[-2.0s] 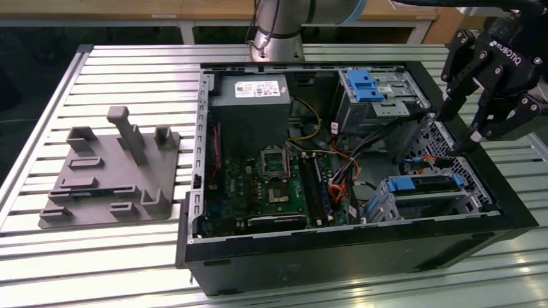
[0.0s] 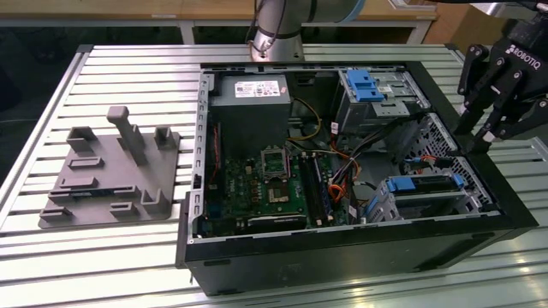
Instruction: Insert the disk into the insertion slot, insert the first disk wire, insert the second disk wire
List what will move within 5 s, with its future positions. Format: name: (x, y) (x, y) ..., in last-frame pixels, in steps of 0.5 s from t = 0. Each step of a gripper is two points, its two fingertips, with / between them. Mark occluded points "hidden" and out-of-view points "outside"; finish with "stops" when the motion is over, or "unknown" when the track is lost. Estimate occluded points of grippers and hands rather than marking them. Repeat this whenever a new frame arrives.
gripper: (458, 133)/(474, 152) (460, 139)/(469, 149) (462, 140)/(470, 150) (465, 141)/(474, 152) (463, 143)/(472, 153) (459, 146)/(466, 156) (454, 149)/(462, 159) (452, 149)/(459, 159) stops

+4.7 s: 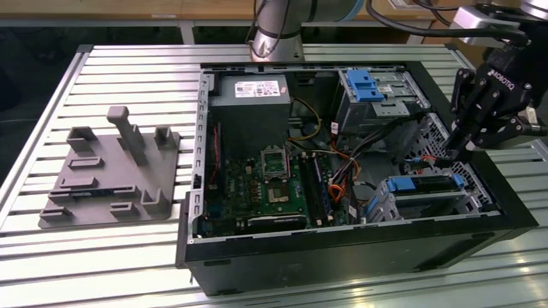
gripper: (451, 150)/(458, 160) (449, 151)/(456, 161) (446, 151)/(453, 160) (445, 152)/(451, 162) (444, 155)/(450, 164) (443, 157)/(449, 166) (442, 158)/(448, 167) (441, 159)/(447, 168) (441, 161)/(443, 164) stops

